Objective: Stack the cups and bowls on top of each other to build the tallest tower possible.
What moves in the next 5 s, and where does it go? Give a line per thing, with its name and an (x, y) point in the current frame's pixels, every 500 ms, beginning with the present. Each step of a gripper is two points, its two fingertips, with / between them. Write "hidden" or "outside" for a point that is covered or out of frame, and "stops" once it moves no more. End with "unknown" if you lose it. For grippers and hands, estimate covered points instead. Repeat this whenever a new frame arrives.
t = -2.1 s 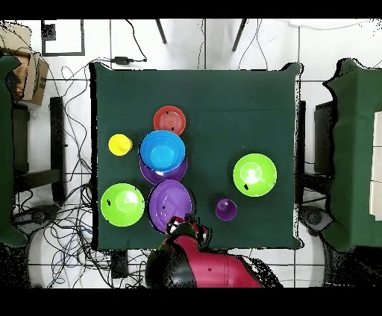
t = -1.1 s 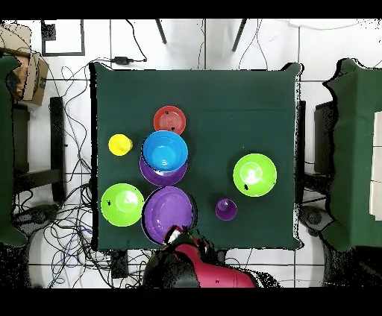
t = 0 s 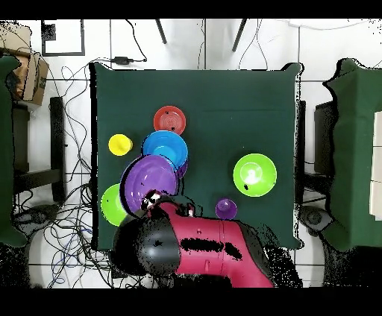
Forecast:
light purple shallow bowl: (150, 185) (147, 163) (140, 152) (141, 153) (144, 155) (147, 149) (151, 148) (155, 153) (162, 159) (165, 166) (166, 166)
blue bowl: (165, 151) (166, 151) (165, 151) (165, 151) (165, 151) (165, 151) (165, 151) (162, 153) (155, 158) hidden hidden
gripper: (175, 194)/(175, 194) (172, 172)/(172, 172) (165, 159)/(165, 159) (166, 162)/(166, 162) (169, 160)/(169, 160) (171, 155)/(171, 155) (174, 155)/(174, 155) (179, 160)/(179, 160) (183, 165)/(183, 165) (187, 172)/(187, 172) (187, 175)/(187, 175)

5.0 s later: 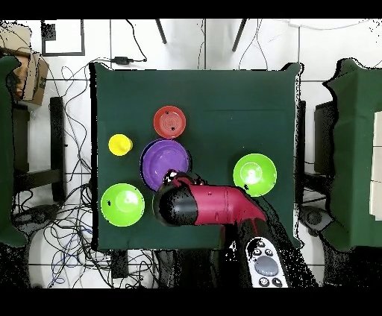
light purple shallow bowl: (166, 166) (168, 165) (169, 163) (169, 163) (165, 163) (156, 163) (147, 164) stops
gripper: (187, 175)/(187, 175) (189, 171)/(189, 171) (191, 170)/(191, 170) (191, 170)/(191, 170) (186, 171)/(186, 171) (176, 170)/(176, 170) (170, 170)/(170, 170) stops

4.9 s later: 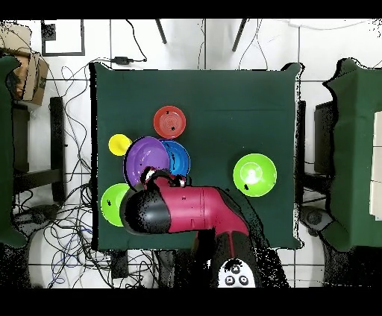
light purple shallow bowl: (147, 164) (149, 163) (153, 166) (161, 166) stops
gripper: (170, 170)/(170, 170) (173, 170)/(173, 170) (175, 173)/(175, 173) (169, 171)/(181, 175) (169, 171)/(181, 175) (168, 170)/(181, 174) (193, 163)/(205, 169) (223, 156)/(234, 164) (233, 160)/(243, 168) (230, 166)/(241, 172) (221, 160)/(232, 166)

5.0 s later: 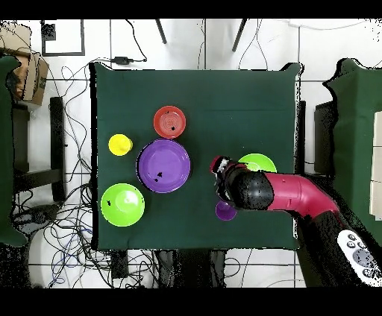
gripper: (220, 159)/(231, 164) (216, 146)/(228, 151) (208, 133)/(220, 137) (194, 106)/(207, 111) (189, 87)/(201, 92) (191, 84)/(202, 89) (188, 85)/(199, 90) (186, 85)/(197, 90) (184, 88)/(195, 93) (184, 92)/(195, 96) (183, 101)/(194, 104)

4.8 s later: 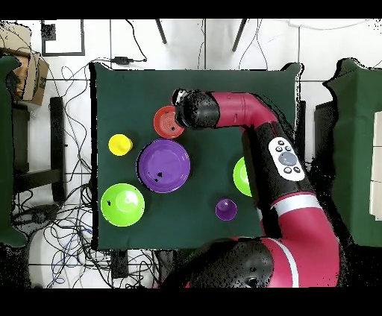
gripper: (184, 95)/(195, 99) (183, 104)/(194, 107) (186, 114)/(197, 117) (186, 116)/(197, 118) (182, 117)/(193, 119) (178, 118)/(189, 120) (178, 120)/(188, 123) (177, 122)/(188, 124) (182, 123)/(182, 123) stops

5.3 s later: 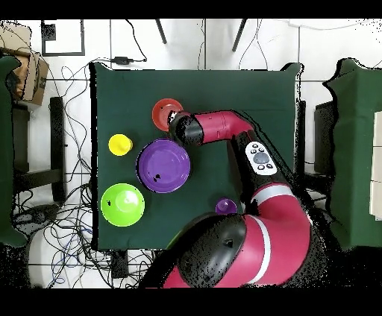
small red bowl: (168, 114) (168, 98) (168, 89) (168, 91) (170, 94) (178, 118) (183, 147) (173, 157) (165, 161) (160, 164) (156, 167)
gripper: (184, 114)/(184, 114) (183, 95)/(183, 95) (183, 90)/(183, 90) (187, 93)/(187, 93) (192, 93)/(192, 93) (204, 121)/(204, 121) (206, 151)/(206, 151) (193, 161)/(193, 161) (187, 164)/(187, 164) (181, 166)/(181, 166) (177, 169)/(177, 169)

